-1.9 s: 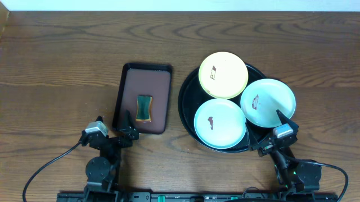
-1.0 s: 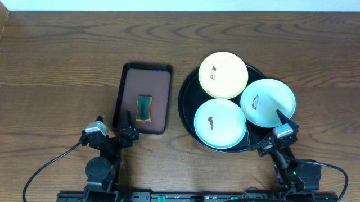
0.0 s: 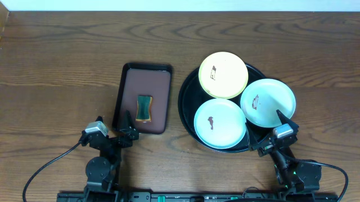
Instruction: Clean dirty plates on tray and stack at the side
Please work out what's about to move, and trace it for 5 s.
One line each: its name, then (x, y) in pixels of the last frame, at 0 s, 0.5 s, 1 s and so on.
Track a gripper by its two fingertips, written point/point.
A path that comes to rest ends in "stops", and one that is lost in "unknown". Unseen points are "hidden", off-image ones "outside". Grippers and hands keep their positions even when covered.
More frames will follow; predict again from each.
robot's left gripper: (101, 118)/(126, 112) (101, 118)/(126, 112) (100, 117)/(126, 111) (109, 112)/(133, 109) (115, 97)/(143, 92) (129, 108)/(155, 102) (137, 115)/(149, 113) (137, 117)/(150, 115) (143, 110)/(148, 109) (136, 103)/(151, 102) (141, 111)/(154, 109)
robot's right gripper: (246, 123)/(276, 111) (246, 123)/(276, 111) (246, 123)/(276, 111) (241, 126)/(269, 110) (247, 102)/(276, 87) (234, 90)/(251, 88) (224, 103)/(244, 102) (225, 101)/(245, 99) (223, 100)/(247, 99) (225, 102)/(247, 101) (235, 123)/(247, 125)

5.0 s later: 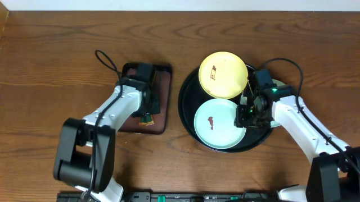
green and orange sponge: (147, 113) (148, 117) (156, 106) (175, 101) (204, 112) (220, 122) (202, 117) (213, 113) (204, 117) hidden hidden
light green plate: (220, 123) (220, 123) (220, 123) (219, 123) (218, 122) (218, 122) (216, 121) (215, 121) stops
light green plate: (268, 103) (268, 103) (268, 103) (268, 103) (268, 104) (268, 104) (269, 108) (269, 109) (269, 109) (268, 113) (268, 113)
yellow plate: (223, 75) (223, 75) (223, 75) (224, 75) (225, 74) (226, 74) (228, 74) (230, 74) (230, 74) (234, 75) (234, 75)
robot's left gripper: (141, 111)/(154, 109) (147, 114)/(148, 114) (149, 96)/(150, 96) (176, 96)/(178, 96) (208, 107)/(209, 107) (221, 119)/(222, 119) (195, 113)/(196, 114) (213, 110)/(214, 110) (207, 123)/(208, 123) (192, 109)/(193, 109) (175, 92)/(176, 92)
robot's right gripper: (235, 123)/(247, 125) (234, 123)/(251, 125) (237, 128)/(246, 130) (241, 122)/(244, 123) (242, 123)/(242, 123) (242, 123)/(242, 123) (241, 124)/(241, 124) stops

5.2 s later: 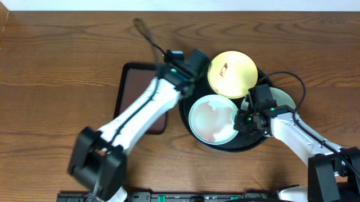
green and orange sponge: hidden (218, 117) (216, 115) (196, 109) (179, 101) (159, 92) (138, 95) (138, 100) stops
light green plate: (214, 120) (215, 120) (214, 120) (214, 120) (214, 120) (214, 120) (215, 121) (215, 121) (215, 121) (216, 105) (196, 87)
light green plate: (268, 112) (268, 111) (268, 111) (268, 111) (268, 111) (268, 110) (269, 108) (269, 106) stops
robot's left gripper: (170, 83)/(172, 83) (216, 109)/(217, 109) (216, 111)/(217, 111) (194, 108)/(195, 108) (172, 95)/(173, 95) (147, 78)/(148, 78) (133, 95)/(138, 94) (124, 82)/(146, 77) (119, 80)/(144, 75) stops
robot's right gripper: (239, 126)/(239, 126) (239, 126)/(239, 126) (239, 126)/(239, 126) (239, 126)/(239, 126) (239, 126)/(239, 126) (239, 126)/(239, 126) (239, 125)/(239, 125) (240, 121)/(240, 121) (240, 119)/(240, 119) (242, 98)/(242, 98) (227, 81)/(227, 81)

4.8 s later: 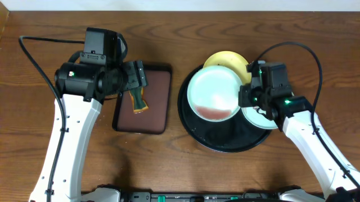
light green plate: (215, 93) (166, 78) (148, 86) (151, 88) (155, 84) (158, 82) (162, 80) (167, 79) (173, 79) (231, 73) (284, 71)
robot's right gripper: (241, 90)/(241, 90) (196, 73)/(196, 73) (170, 71)/(170, 71) (165, 71)/(165, 71) (167, 69)/(167, 69) (168, 67)/(168, 67) (173, 63)/(173, 63) (174, 64)/(174, 64) (195, 66)/(195, 66) (260, 75)/(260, 75) (308, 88)/(308, 88)

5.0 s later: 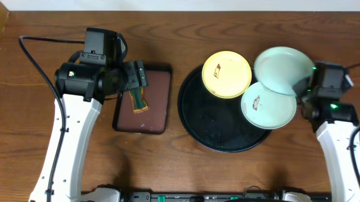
light green plate: (284, 71) (301, 77) (308, 90) (319, 100) (323, 104) stops
light green plate: (269, 104) (269, 104) (269, 104) (269, 104) (269, 104) (269, 104) (270, 105) (251, 113) (229, 120) (222, 122) (222, 122)
robot's left gripper: (119, 80)/(144, 75) (119, 80)/(144, 75) (119, 80)/(144, 75) (119, 80)/(144, 75) (119, 81)/(144, 75) (119, 80)/(144, 75) (119, 80)/(144, 75) (119, 80)/(144, 75) (119, 80)/(144, 75) (119, 80)/(144, 75) (129, 91)/(153, 85)
robot's right gripper: (308, 88)/(308, 88) (324, 96)/(324, 96) (331, 110)/(331, 110) (351, 122)/(351, 122) (340, 103)/(350, 116) (307, 100)/(317, 106) (295, 109)/(295, 109) (281, 116)/(281, 116) (251, 122)/(251, 122) (244, 120)/(249, 120) (245, 119)/(245, 119)

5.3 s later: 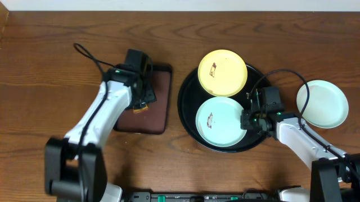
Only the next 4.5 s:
green and orange sponge: (138, 100) (140, 104) (140, 109) (145, 112) (176, 109) (206, 106) (212, 117) (209, 120) (211, 118) (214, 116)
robot's left gripper: (133, 101)/(149, 97) (140, 106)/(141, 106) (132, 101)/(143, 99) (139, 108)/(140, 108) (147, 96)/(148, 96) (207, 105)/(209, 105) (220, 118)/(221, 117) (203, 117)/(204, 117) (197, 107)/(199, 107) (216, 114)/(217, 114)

